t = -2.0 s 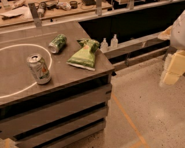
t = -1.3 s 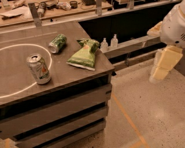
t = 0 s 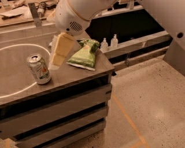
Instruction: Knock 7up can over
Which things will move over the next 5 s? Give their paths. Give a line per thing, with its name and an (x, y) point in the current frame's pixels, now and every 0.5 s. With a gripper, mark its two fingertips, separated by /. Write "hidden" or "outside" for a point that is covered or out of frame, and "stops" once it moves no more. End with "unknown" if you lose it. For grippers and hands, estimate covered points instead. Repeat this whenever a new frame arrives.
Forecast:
robot gripper: (53, 68)/(48, 19) (54, 68)/(50, 20) (50, 70)/(54, 27) (44, 71)/(53, 34) (38, 72)/(49, 38) (34, 74)/(45, 41) (27, 77)/(39, 44) (27, 76)/(38, 45) (27, 73)/(38, 46) (30, 71)/(39, 49) (33, 72)/(42, 51)

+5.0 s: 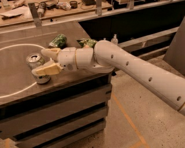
silver 7up can: (38, 69) (38, 68) (37, 67) (35, 65) (35, 65) (35, 64) (34, 64) (34, 64) (34, 63) (34, 61) (33, 58)
robot gripper: (33, 72)/(42, 51) (36, 73)/(44, 55) (37, 73)/(43, 58) (38, 73)/(42, 61) (37, 76)/(42, 60) (36, 79)/(44, 56) (35, 83)/(46, 53) (29, 77)/(39, 56) (27, 72)/(35, 57) (26, 70)/(34, 55) (25, 67)/(33, 52)

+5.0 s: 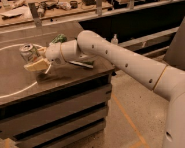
silver 7up can: (33, 58) (36, 55) (43, 53) (51, 54) (55, 58) (54, 59) (52, 63) (53, 62) stops
robot gripper: (25, 67)/(33, 52) (29, 64)/(36, 51) (38, 63)/(43, 51) (47, 64)/(51, 52) (51, 68)/(54, 55) (51, 70)/(55, 56) (47, 74)/(53, 60) (42, 74)/(57, 53) (44, 72)/(59, 49) (49, 68)/(59, 47) (54, 64)/(60, 46)

